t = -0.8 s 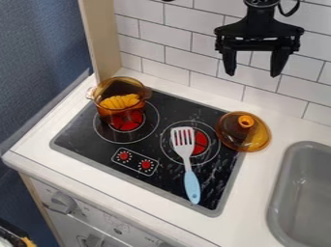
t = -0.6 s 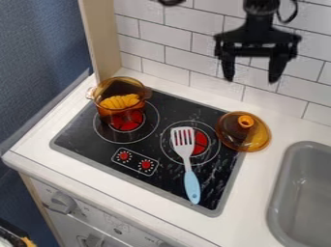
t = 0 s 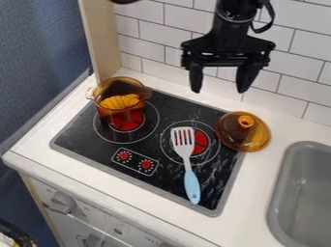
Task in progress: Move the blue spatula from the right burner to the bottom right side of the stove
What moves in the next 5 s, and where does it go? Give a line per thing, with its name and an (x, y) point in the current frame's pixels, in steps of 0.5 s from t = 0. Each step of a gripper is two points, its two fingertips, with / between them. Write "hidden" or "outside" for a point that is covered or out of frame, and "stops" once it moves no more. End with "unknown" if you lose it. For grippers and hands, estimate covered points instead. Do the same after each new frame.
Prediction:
spatula with blue handle: (187, 161) (187, 161) (187, 161) (187, 161) (187, 159) (185, 151) (182, 141) (189, 152) (190, 168) (185, 173) (181, 176)
black robot gripper: (197, 92)/(241, 92) (158, 154)/(210, 152) (157, 181)/(207, 178) (168, 194)/(215, 193) (178, 197)/(212, 196) (184, 193)/(206, 192) (192, 182)/(212, 176) (220, 191)/(233, 175) (232, 203)/(240, 184) (221, 207)/(230, 187) (214, 209)/(223, 190)

